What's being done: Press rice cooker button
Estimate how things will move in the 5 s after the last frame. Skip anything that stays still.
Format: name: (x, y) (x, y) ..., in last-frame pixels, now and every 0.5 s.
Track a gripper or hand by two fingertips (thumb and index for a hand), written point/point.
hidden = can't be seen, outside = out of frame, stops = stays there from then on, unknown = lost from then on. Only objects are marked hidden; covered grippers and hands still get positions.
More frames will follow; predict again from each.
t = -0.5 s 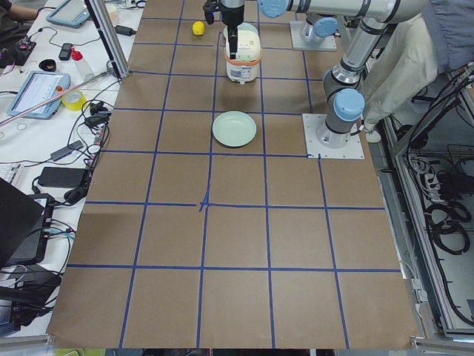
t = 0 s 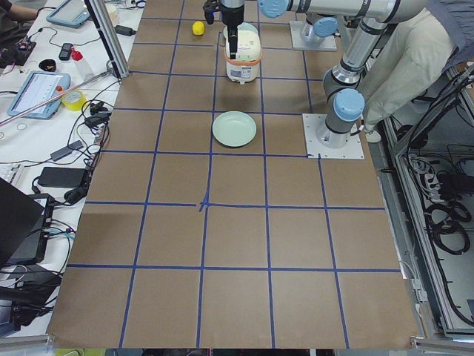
white rice paddle: hidden hidden hidden hidden hidden hidden hidden hidden (413, 53) (412, 63) (410, 81)
right gripper: (233, 22)/(233, 20) (234, 22)/(234, 20) (234, 22)/(234, 20) (235, 22)/(235, 20) (238, 26)/(238, 25) (241, 31)/(241, 29) (244, 34)/(243, 32) (244, 33)/(243, 31) (244, 33)/(243, 32) (242, 30)/(241, 28) (238, 23)/(237, 21)
hand on the left: outside outside outside outside outside outside outside (473, 26)/(473, 33) (441, 35)/(438, 39) (419, 50)/(413, 53) (418, 67)/(412, 70)
hand on the right: outside outside outside outside outside outside outside outside (423, 30)/(424, 36) (420, 55)/(422, 60) (415, 101)/(419, 104)

